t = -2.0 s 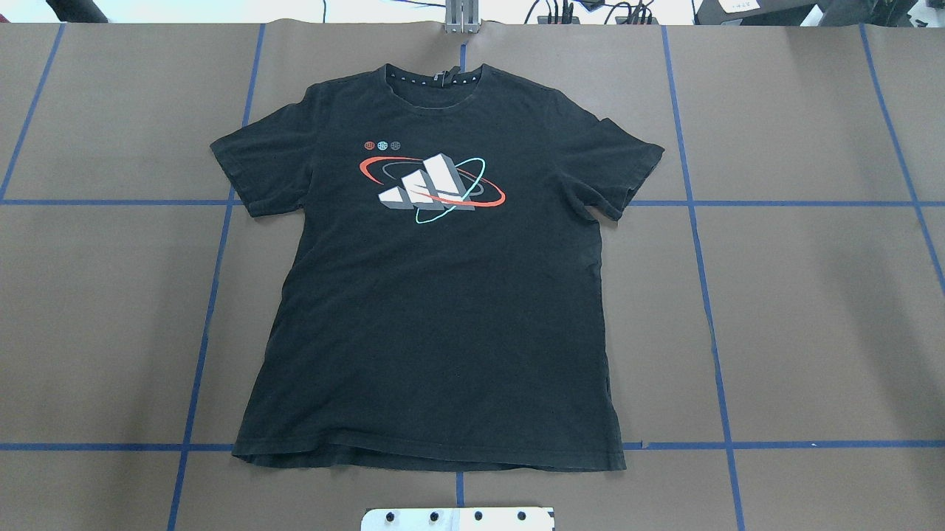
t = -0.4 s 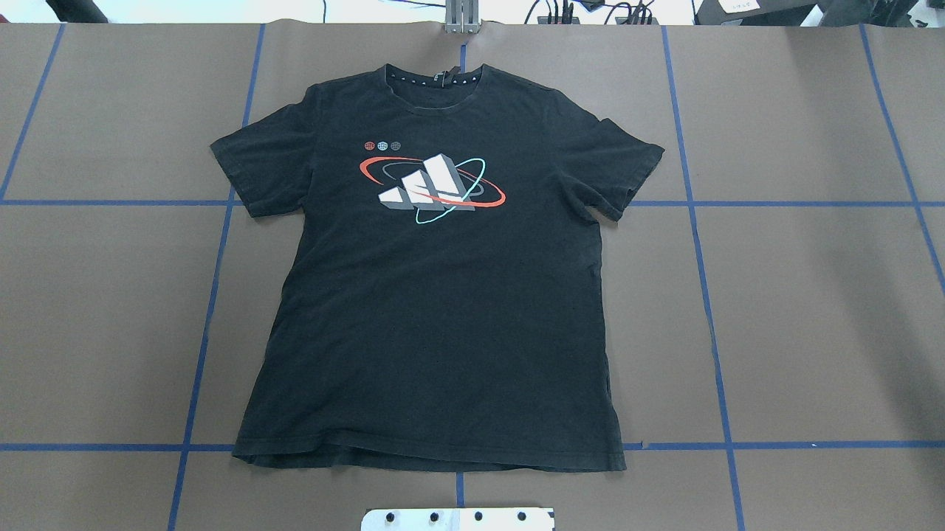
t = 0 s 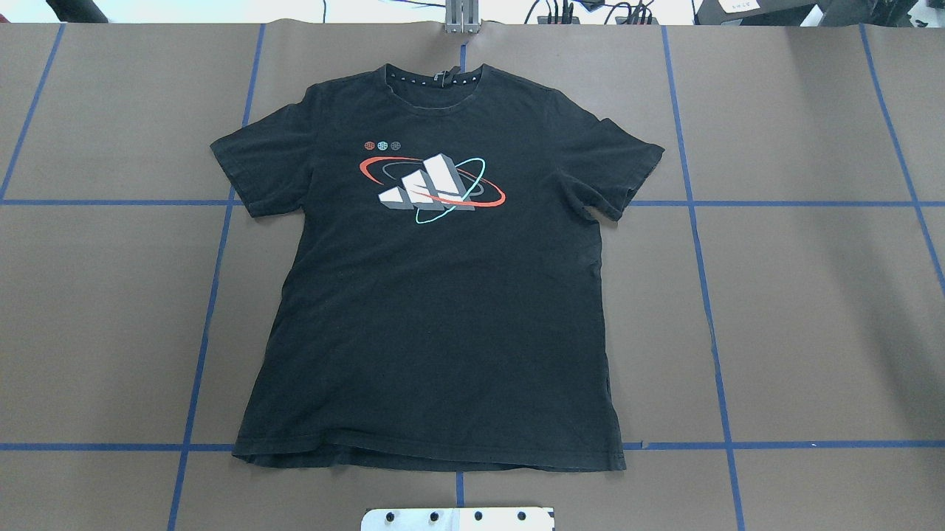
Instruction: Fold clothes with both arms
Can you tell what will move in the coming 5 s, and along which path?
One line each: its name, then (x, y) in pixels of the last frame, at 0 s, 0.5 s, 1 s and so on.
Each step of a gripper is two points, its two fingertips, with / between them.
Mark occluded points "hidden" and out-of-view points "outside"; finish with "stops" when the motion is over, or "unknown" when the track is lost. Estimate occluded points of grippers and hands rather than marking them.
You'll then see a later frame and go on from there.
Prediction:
robot's right gripper: outside (938, 108)/outside (775, 91)/(828, 81) (680, 117)/(728, 114) (660, 138)/(702, 135) (645, 146)/(682, 143) (643, 151)/(673, 148) (650, 151)/(664, 149) (654, 148)/(655, 148) (623, 125)/(623, 125) (552, 113)/(553, 113)

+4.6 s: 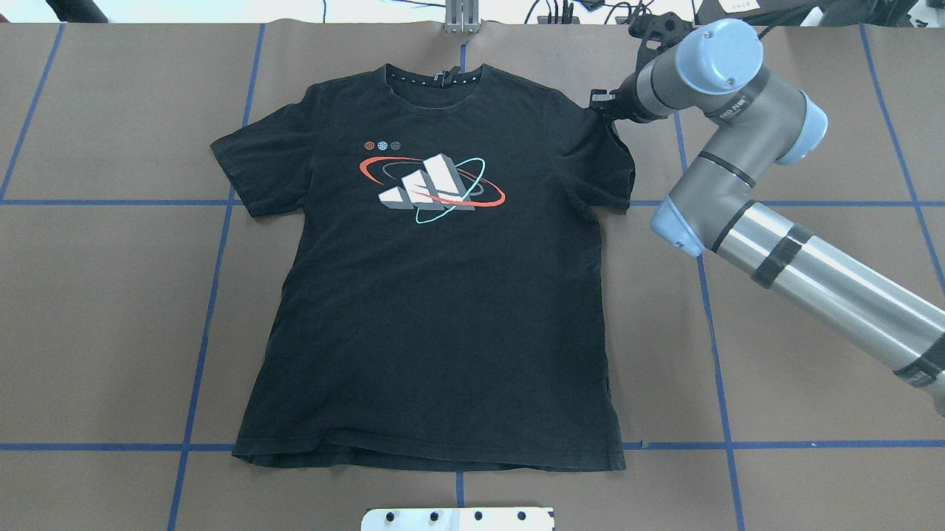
robot's left gripper: outside outside outside outside outside outside/(44, 71) (110, 84)/(161, 96) (179, 109)/(222, 112) (192, 118)/(231, 118) (200, 125)/(230, 125) (205, 130)/(232, 129)
robot's right gripper: (608, 118)/(609, 118) (538, 115)/(539, 115) (504, 124)/(505, 125) (493, 120)/(494, 120) (484, 112)/(507, 120) (510, 89)/(565, 97) (652, 88)/(712, 83) (782, 107)/(842, 95) (825, 112)/(885, 98) stops

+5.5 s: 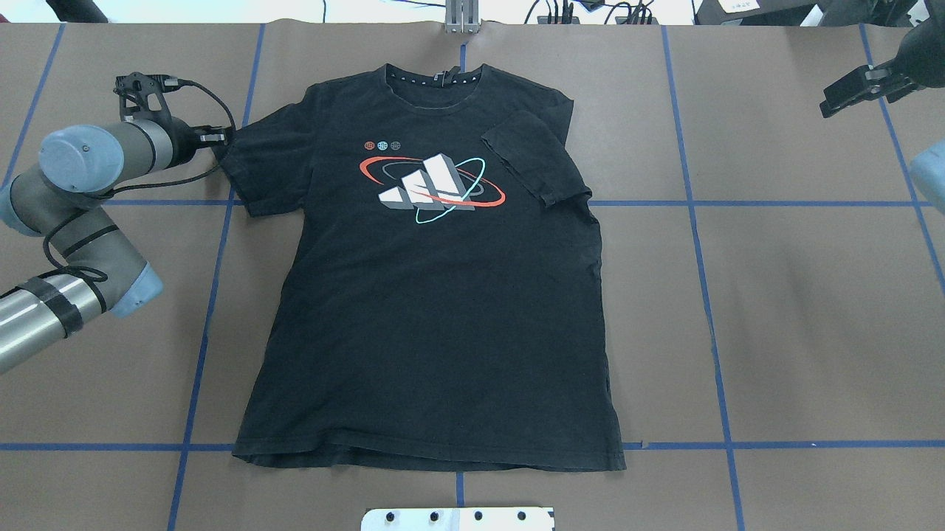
robot's left gripper: (207, 132)/(231, 132) (208, 136)/(231, 136) (209, 137)/(229, 137) (210, 138)/(227, 138) (211, 139)/(225, 138) (210, 140)/(224, 140) (208, 142)/(222, 142) (211, 142)/(221, 142) (215, 141)/(219, 141) (229, 135)/(229, 135) (266, 118)/(267, 118)

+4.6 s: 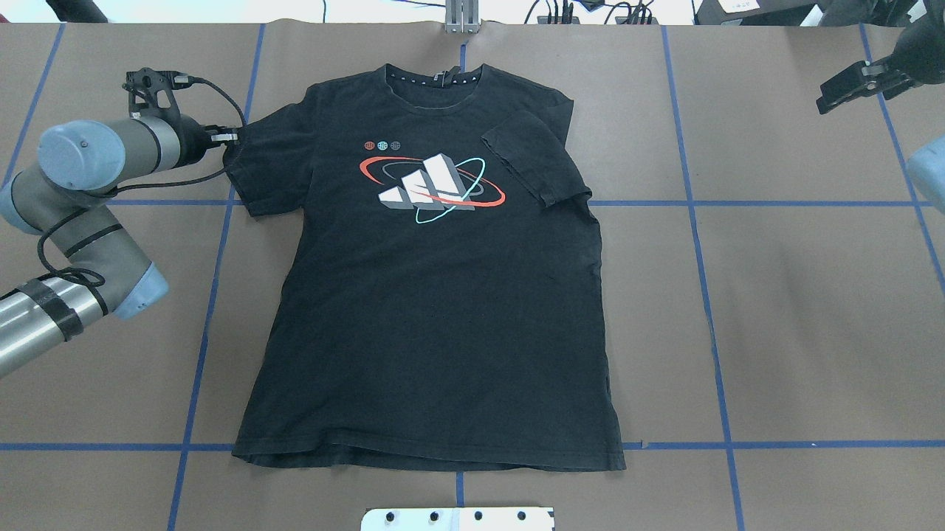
robot's left gripper: (236, 132)/(236, 132) (284, 119)/(285, 119) (360, 144)/(361, 143) (386, 152)/(390, 151) (352, 149)/(394, 149) (310, 181)/(365, 187) (270, 269)/(323, 278) (228, 362)/(282, 378) (226, 423)/(280, 434) (226, 436)/(273, 444) (236, 444)/(270, 450)
robot's right gripper: (822, 107)/(882, 94) (822, 107)/(882, 94) (822, 107)/(883, 94) (822, 107)/(883, 94) (810, 100)/(872, 92) (761, 144)/(824, 142) (692, 265)/(757, 264) (665, 370)/(733, 371) (660, 392)/(728, 392) stops

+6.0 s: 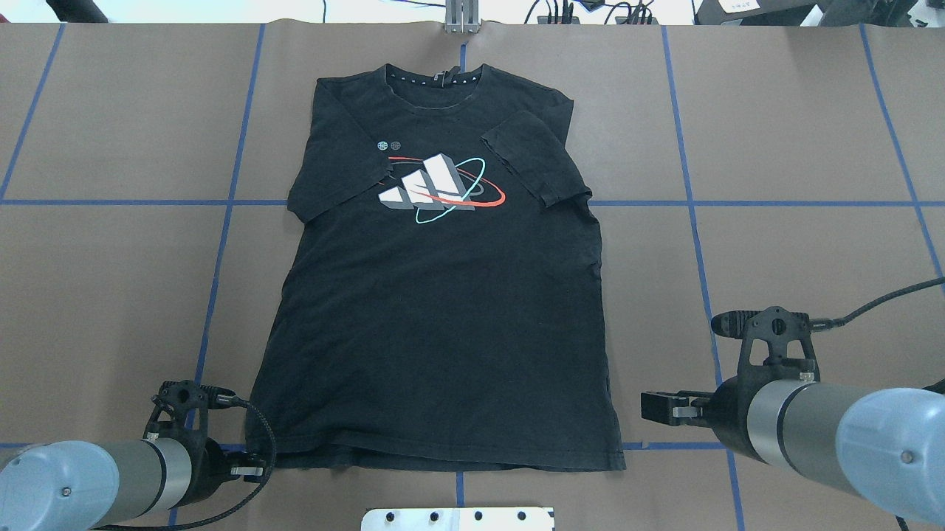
black printed t-shirt: (439, 279) (439, 279) (439, 279) (439, 279) (439, 279) (439, 279) (439, 279) (439, 279) (439, 282) (440, 293) (450, 352)
robot's left gripper: (259, 457)/(260, 457) (262, 457)/(262, 457) (263, 457)/(264, 457) (265, 457)/(265, 457) (265, 457)/(265, 457) (265, 457)/(265, 457) (266, 457)/(266, 457) (267, 457)/(267, 457) (270, 457)/(270, 457) (265, 483)/(266, 483) outside
robot's right gripper: (647, 402)/(715, 403) (604, 424)/(668, 429) (605, 445)/(662, 447) (609, 455)/(654, 455) (604, 460)/(645, 460) (602, 458)/(640, 458) (600, 454)/(634, 454) (604, 452)/(624, 452) (605, 439)/(607, 439) (628, 432)/(631, 432) (675, 507)/(679, 507)

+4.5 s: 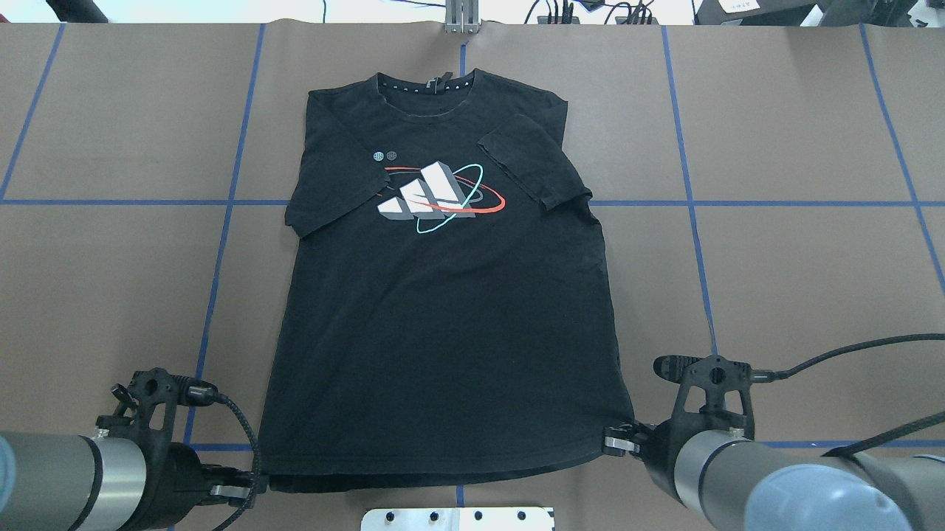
black printed t-shirt: (440, 291) (449, 350) (450, 326) (454, 279) (454, 261) (453, 253) (452, 246) (452, 239) stops
robot's left gripper: (266, 481)/(266, 481) outside (261, 433)/(262, 433) (273, 274)/(273, 274) (276, 204)/(276, 204) (296, 171)/(296, 171) (296, 153)/(297, 153) (288, 137)/(288, 137) (290, 140)/(290, 141) (288, 140)/(289, 140) (282, 132)/(308, 138)
robot's right gripper: (626, 430)/(629, 430) (675, 507)/(678, 507) (650, 423)/(653, 423) (637, 298)/(640, 299) (637, 207)/(639, 208) (613, 155)/(616, 156) (600, 133)/(602, 133) (606, 125)/(608, 126) (610, 133)/(612, 134) (612, 134)/(615, 135) (596, 119)/(636, 125)

